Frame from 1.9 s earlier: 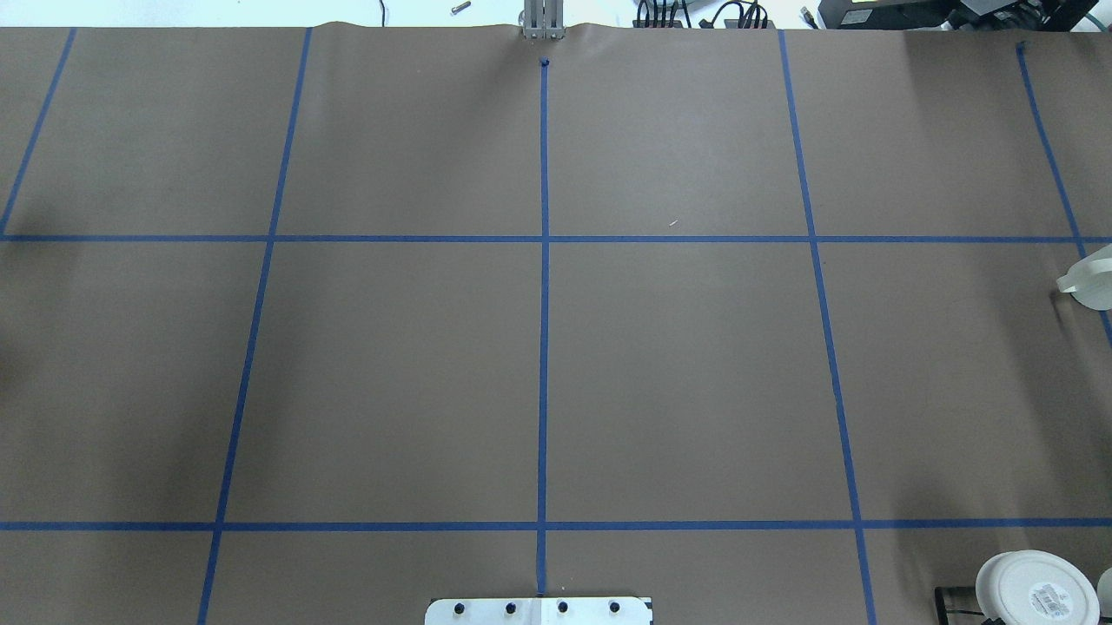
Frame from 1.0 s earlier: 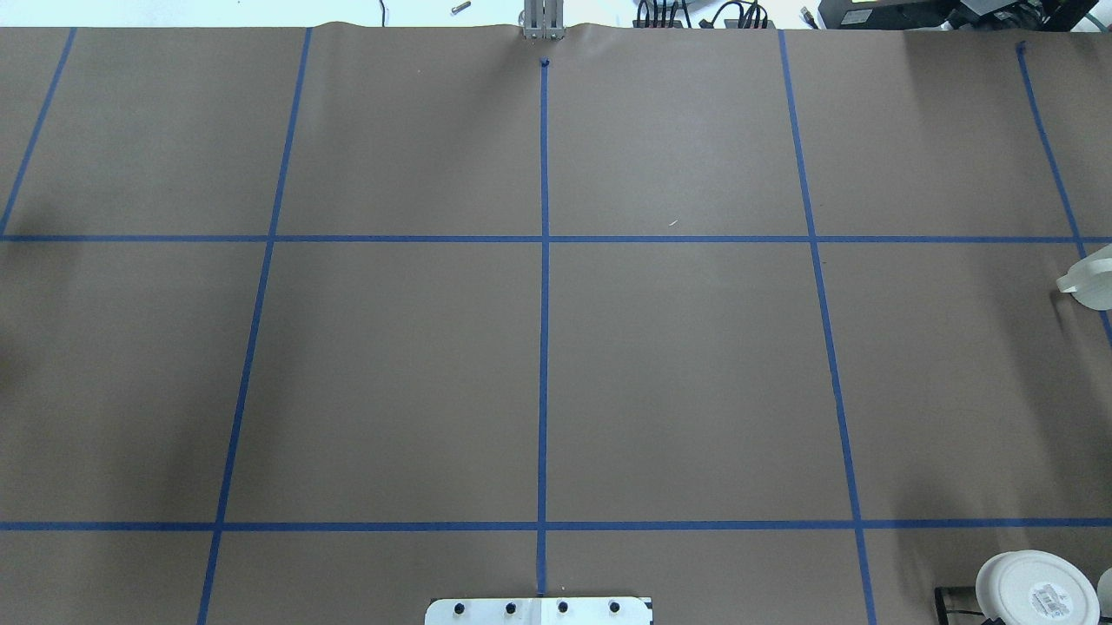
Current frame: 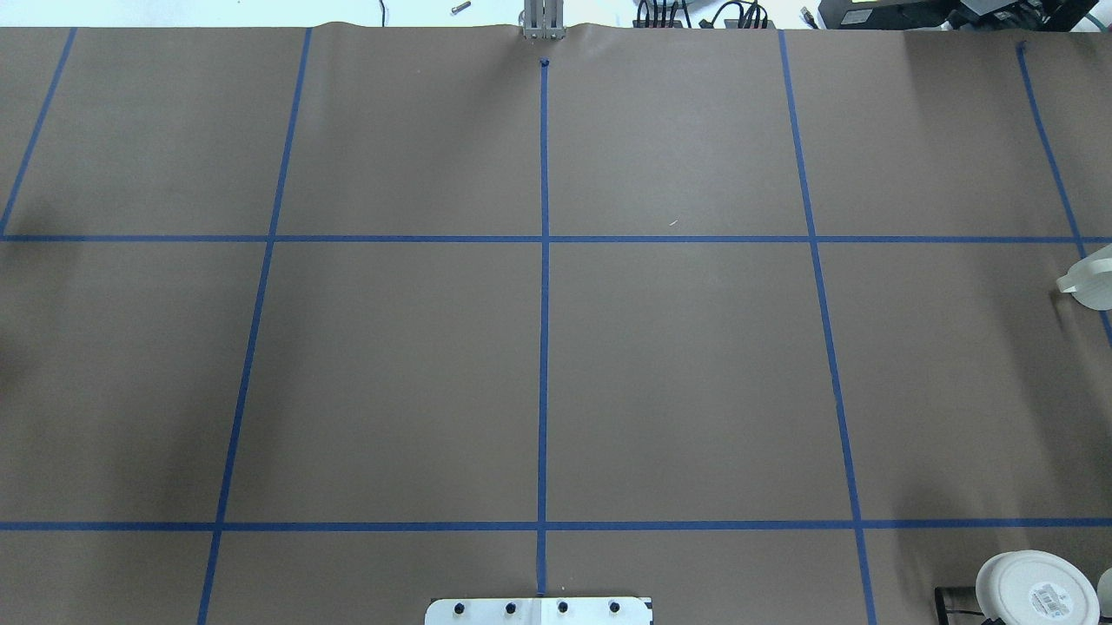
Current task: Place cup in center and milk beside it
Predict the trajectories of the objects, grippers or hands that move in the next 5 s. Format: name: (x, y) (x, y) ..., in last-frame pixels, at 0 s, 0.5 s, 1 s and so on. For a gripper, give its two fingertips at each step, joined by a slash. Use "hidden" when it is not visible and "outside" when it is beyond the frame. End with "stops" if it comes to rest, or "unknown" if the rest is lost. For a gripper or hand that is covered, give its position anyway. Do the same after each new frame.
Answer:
white mug: (1096, 278) (1096, 278) (1096, 278) (1096, 278) (1096, 278) (1096, 278) (1096, 278) (1096, 278) (1096, 274) (1092, 241) (1039, 135)

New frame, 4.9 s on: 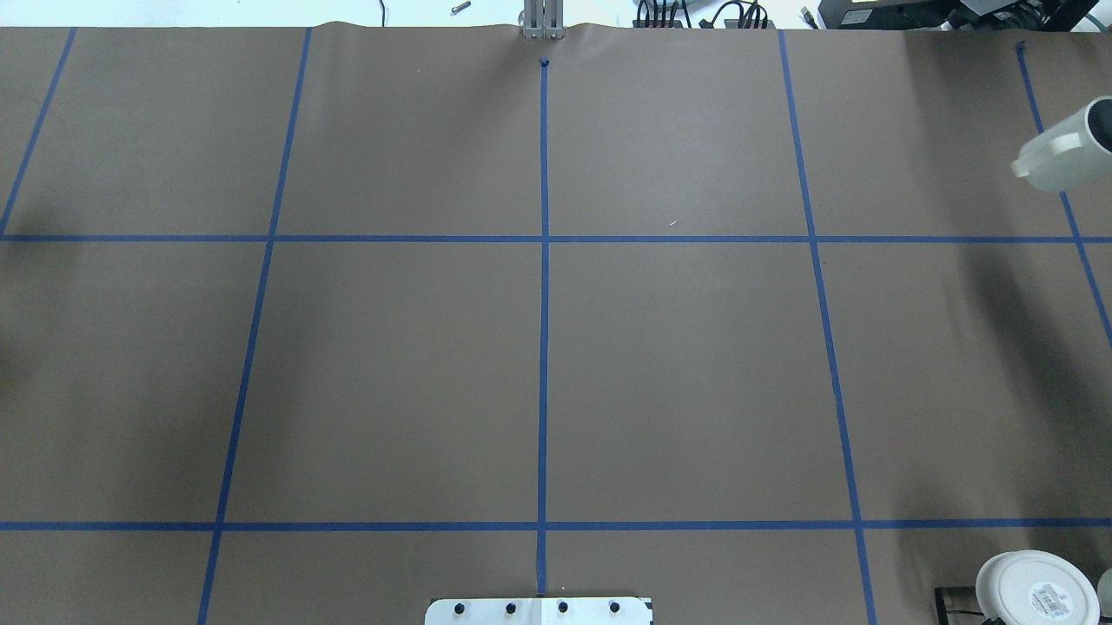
white mug: (1070, 148) (912, 85) (781, 160) (668, 228) (606, 234) (588, 230) stops
right gripper: outside (931, 69)/(943, 78) (808, 150)/(821, 159) (687, 220)/(701, 230) (622, 229)/(636, 238) (603, 224)/(617, 233) (599, 222)/(614, 231) (580, 206)/(627, 224) (574, 184)/(645, 210) (657, 156)/(733, 177) (741, 138)/(821, 154)

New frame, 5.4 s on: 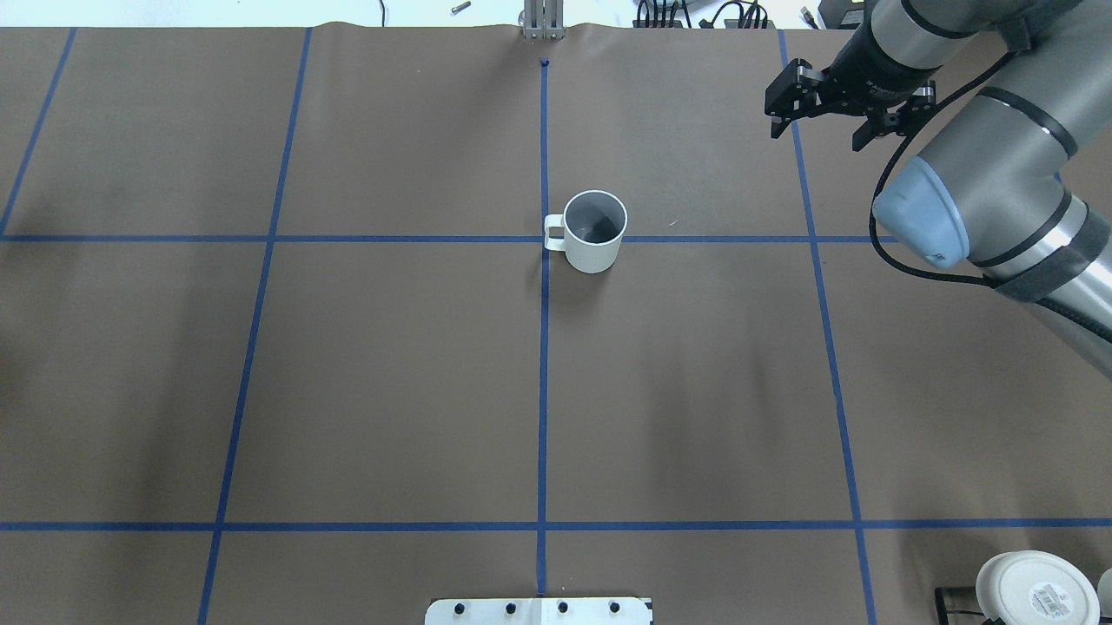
right gripper: (775, 137)/(857, 149) (778, 139)/(860, 151) (780, 142)/(861, 154) (779, 146)/(859, 158) (778, 148)/(858, 160) (778, 149)/(858, 161) (777, 151)/(857, 163) stops

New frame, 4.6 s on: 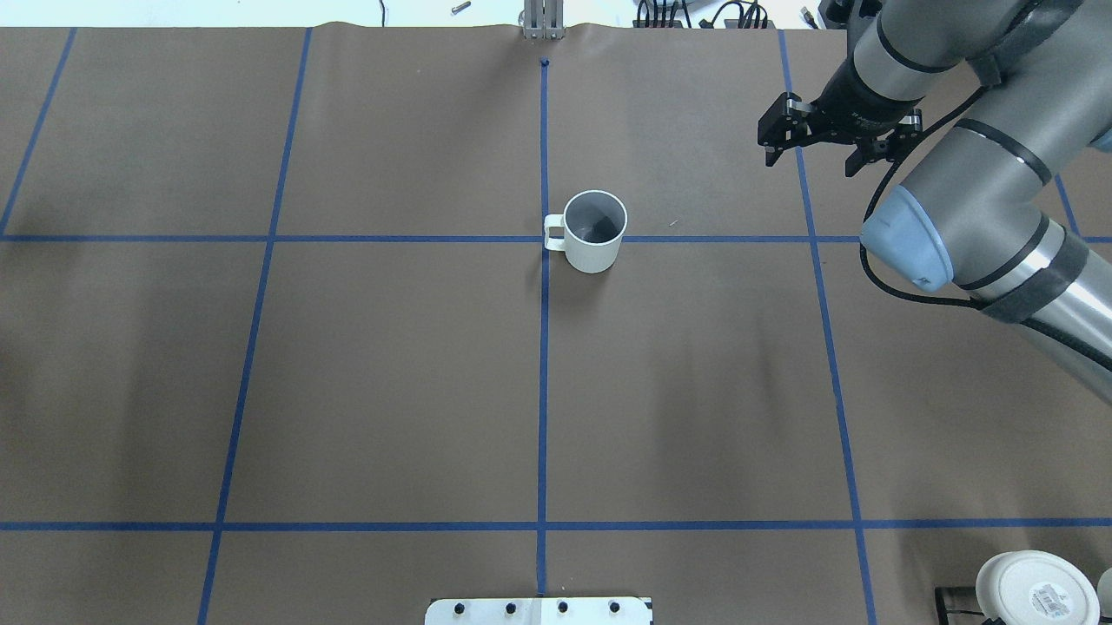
blue and white milk carton: hidden hidden (3, 184) (85, 135) (245, 154) (389, 197) (498, 227) (513, 227) stops
right gripper: (770, 165)/(850, 175) (775, 156)/(855, 166) (806, 150)/(886, 157) (876, 138)/(955, 140) (908, 133)/(986, 133) (913, 136)/(992, 137) (917, 139)/(996, 141) (920, 143)/(999, 145) (940, 153)/(1019, 154) (980, 170)/(1058, 170) (1020, 188)/(1097, 187)
left gripper: outside outside outside outside (180, 105)/(227, 93) (339, 153)/(385, 142) (460, 187)/(505, 177) (467, 190)/(524, 176) (462, 193)/(533, 174) outside outside

